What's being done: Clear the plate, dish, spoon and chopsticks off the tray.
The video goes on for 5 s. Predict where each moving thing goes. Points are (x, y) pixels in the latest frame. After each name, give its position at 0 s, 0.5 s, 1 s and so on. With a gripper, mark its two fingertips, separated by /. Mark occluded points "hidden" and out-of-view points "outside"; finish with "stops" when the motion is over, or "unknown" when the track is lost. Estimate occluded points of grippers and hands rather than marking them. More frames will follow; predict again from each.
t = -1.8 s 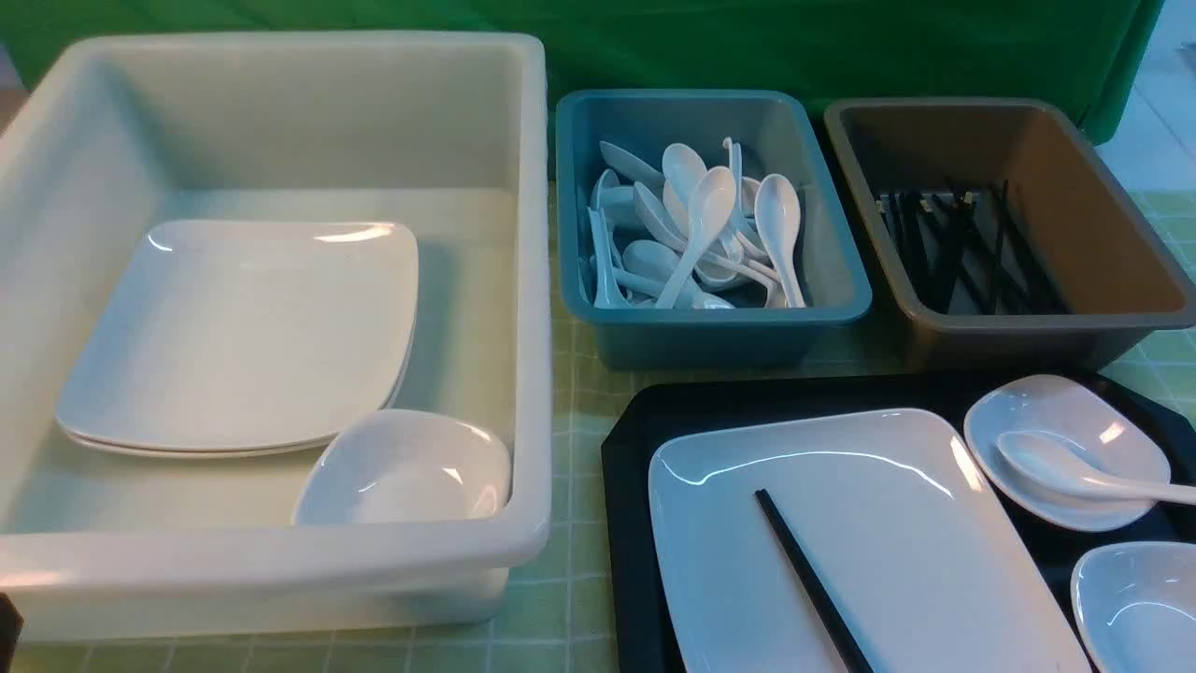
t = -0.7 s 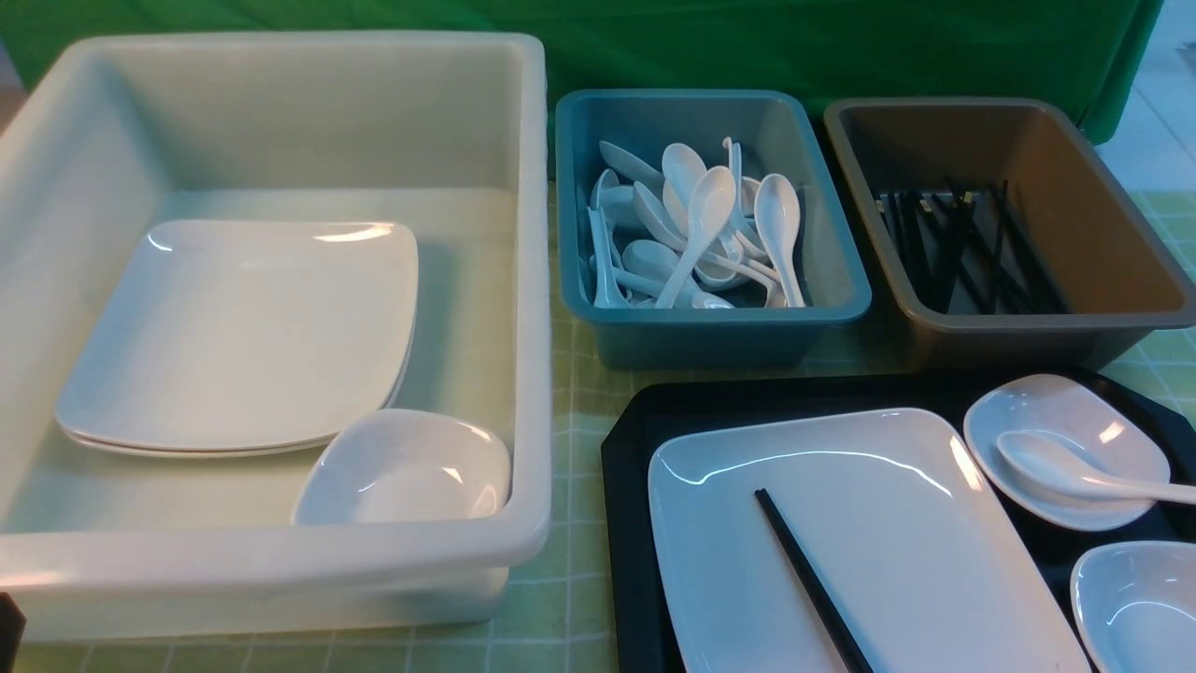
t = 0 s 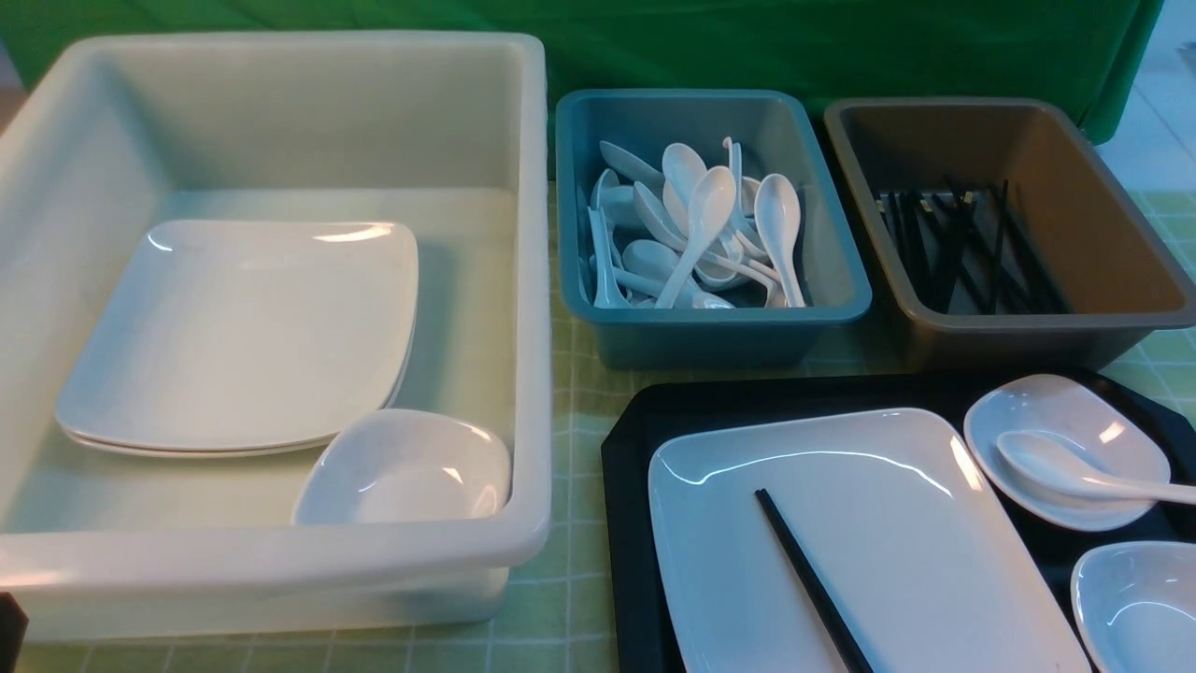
white soup spoon: (1084, 471) (1084, 471) (1084, 471) (1084, 471) (1084, 471) (1083, 463) (1097, 448) (1111, 379) (984, 210) (767, 140) (725, 212)
robot's right gripper: outside outside outside outside (1182, 497)/outside outside outside outside (1046, 327)/(1065, 317) (819, 229)/(838, 222) (850, 251)/(884, 236)

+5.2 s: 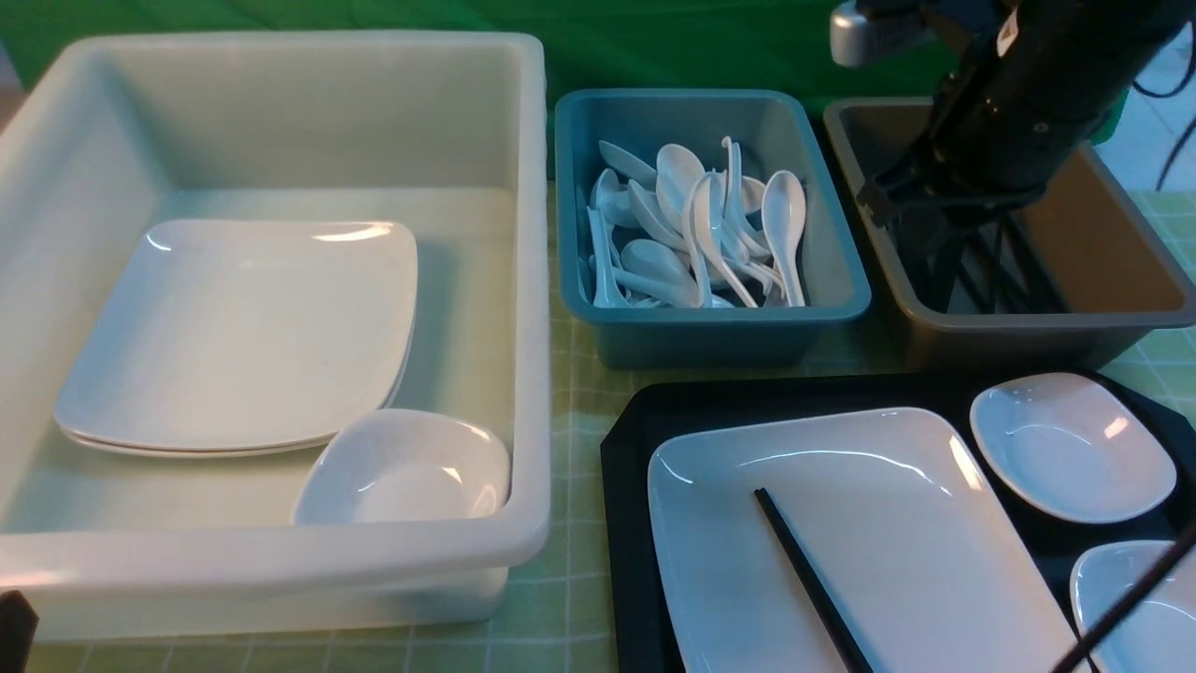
black chopsticks: (826, 604) (826, 604) (826, 604) (826, 604) (826, 604) (826, 604) (821, 605) (803, 610) (818, 581) (910, 420) (1001, 259)
robot's right gripper: (906, 248)/(922, 242) outside/(909, 650) outside/(894, 637) outside/(888, 644) outside/(881, 671) outside/(881, 671) outside/(875, 667) outside/(842, 670) (832, 665)/(846, 656) (883, 535)/(898, 525) (1058, 152)/(1077, 148)

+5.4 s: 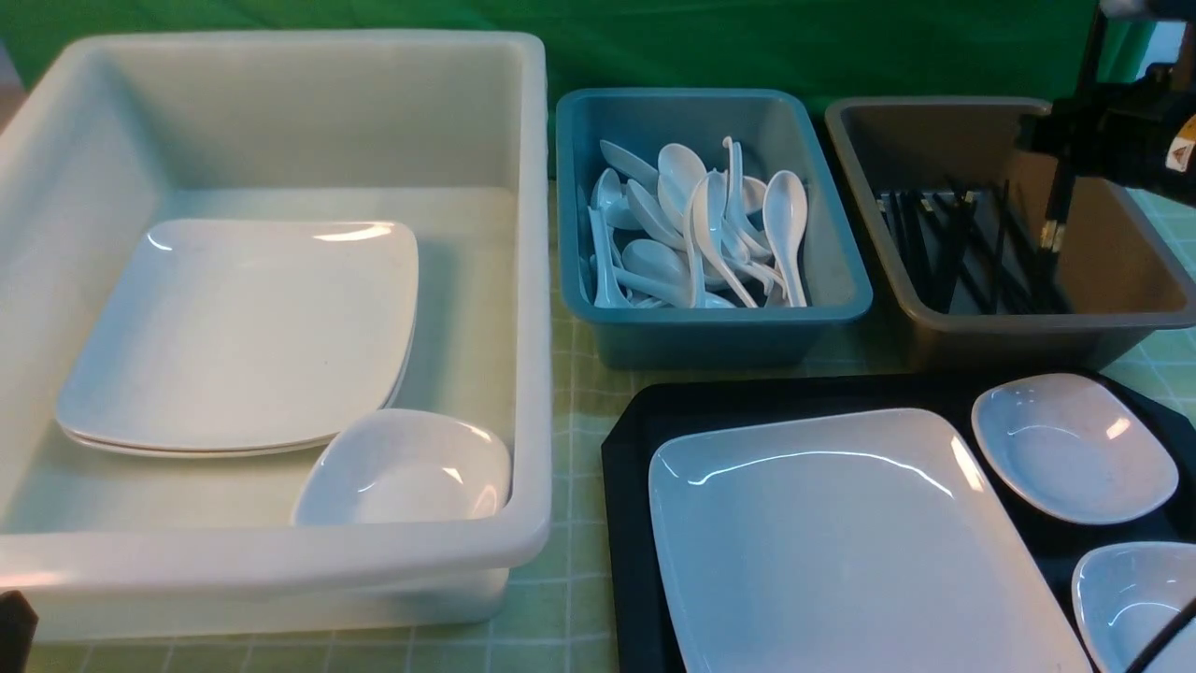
black chopsticks: (1074, 131) (994, 216) (982, 242) stops
robot's left gripper: outside/(9, 607) outside/(9, 607) outside/(9, 607) outside/(9, 607) outside/(9, 607) outside/(9, 607) (6, 572)/outside outside (331, 284)/(331, 284) (699, 449)/(699, 448) (739, 413)/(771, 424)
robot's right gripper: (1057, 119)/(1072, 120) (1002, 203)/(1035, 206) (1129, 139)/(1143, 139) outside (1161, 392)/(1162, 392) outside outside outside outside outside outside

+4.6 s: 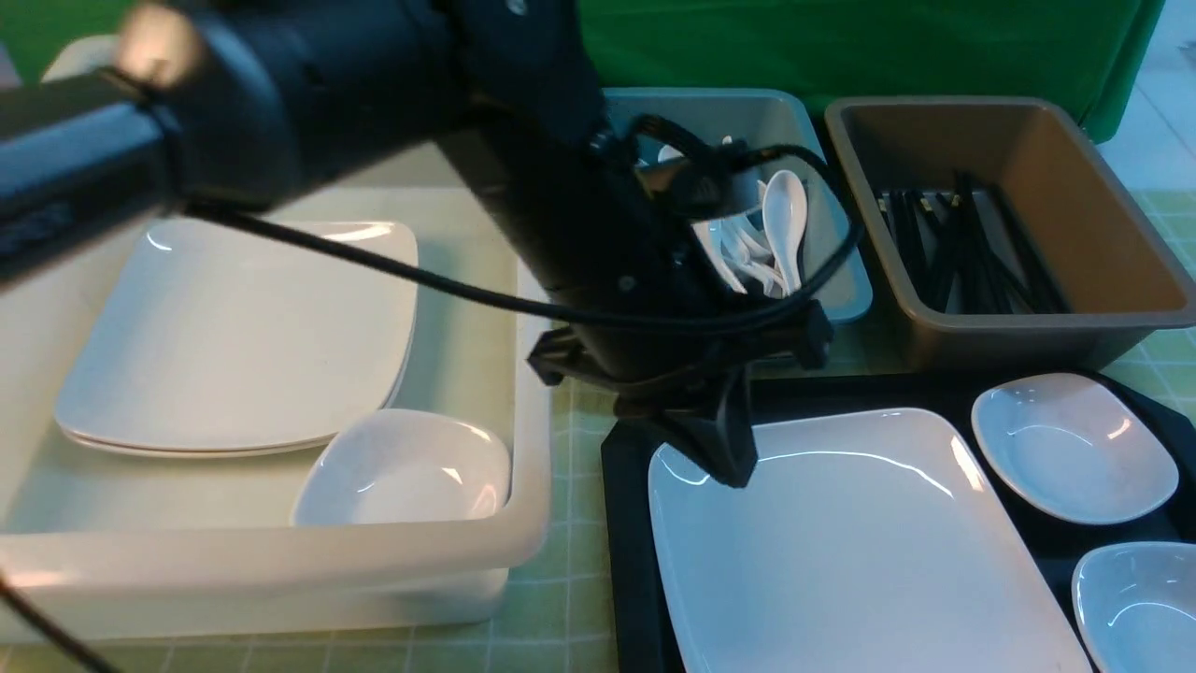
white rectangular plate: (854, 566) (854, 566) (854, 566) (854, 566) (867, 578) (876, 571) (883, 550) (856, 514) (820, 471) (802, 441) (858, 490)
robot's left gripper: (735, 461)/(737, 461) (733, 413)/(774, 429) (703, 423)/(740, 453) (701, 417)/(733, 450) (702, 460)/(732, 489) (707, 497)/(721, 508) (730, 421)/(735, 424) (718, 389)/(723, 391) (703, 305)/(707, 306) (706, 278)/(709, 279) (761, 313)/(765, 315)

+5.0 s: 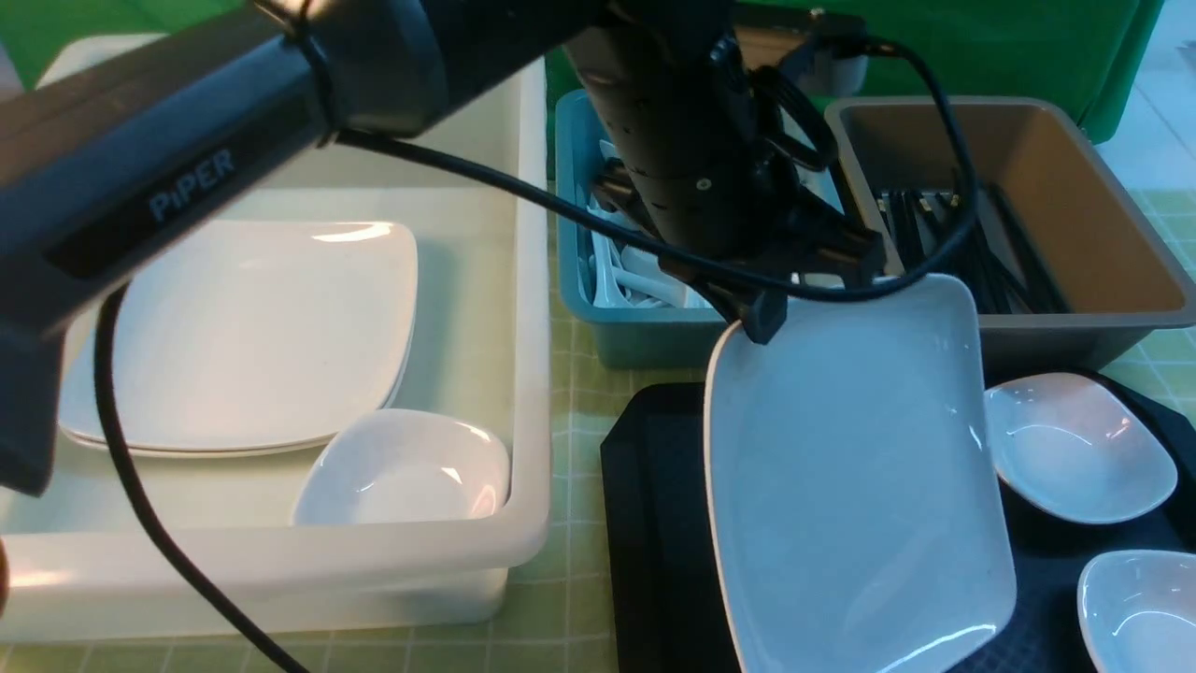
white rectangular plate: (858, 490) (858, 497) (854, 464) (709, 279) (425, 113) (235, 185) (221, 234) (219, 249) (211, 274) (214, 284) (238, 308)
robot's left gripper: (761, 313)/(765, 315) (754, 328)/(758, 329) (759, 281)/(764, 282) (639, 125)/(644, 125) outside outside (29, 184)/(32, 181) (27, 226)/(30, 223) (24, 256)/(27, 254) (20, 266)/(35, 256) (2, 289)/(68, 246)

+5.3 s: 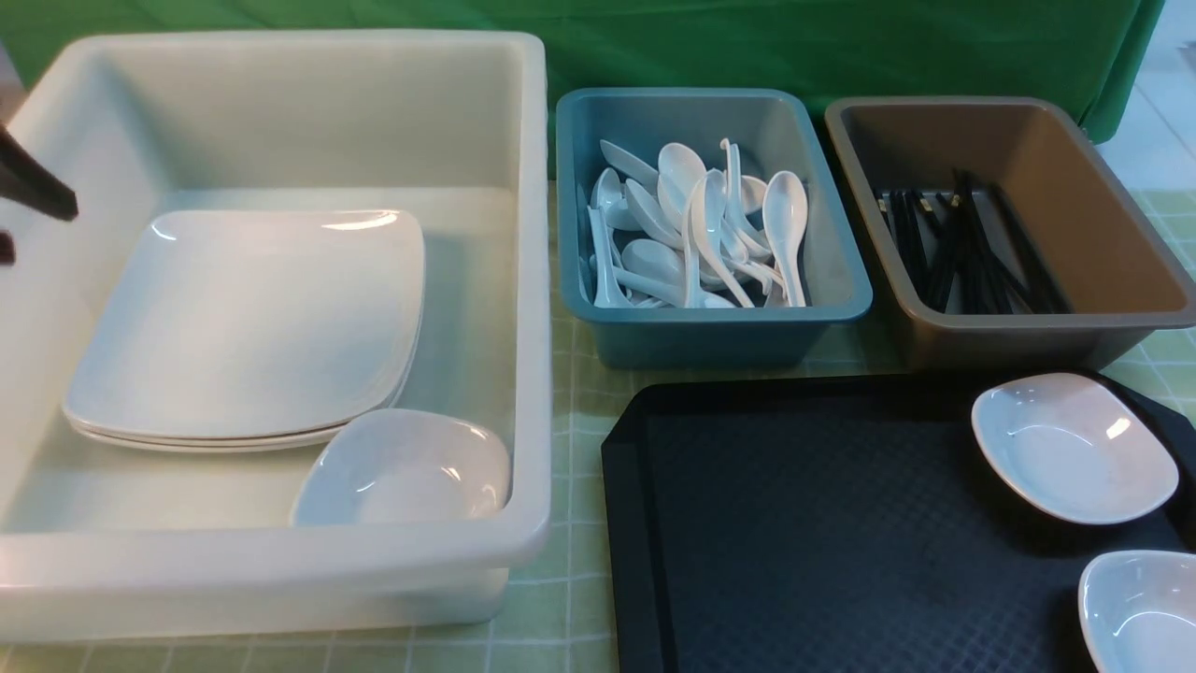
small white dish: (1168, 628) (1168, 628) (1168, 628) (1168, 628) (1168, 628) (1180, 633) (866, 284) (526, 146) (353, 390) (398, 451) (396, 477)
robot's left gripper: (14, 241)/(65, 202) (492, 258)/(497, 256) (913, 565)/(971, 566) (1105, 617)/(1169, 624) (1077, 619)/(1137, 627) (1126, 642)/(1149, 642) (995, 228)/(998, 228) (348, 90)/(350, 89) (278, 370)/(281, 370) (349, 425)/(352, 425) (259, 374)/(324, 382)

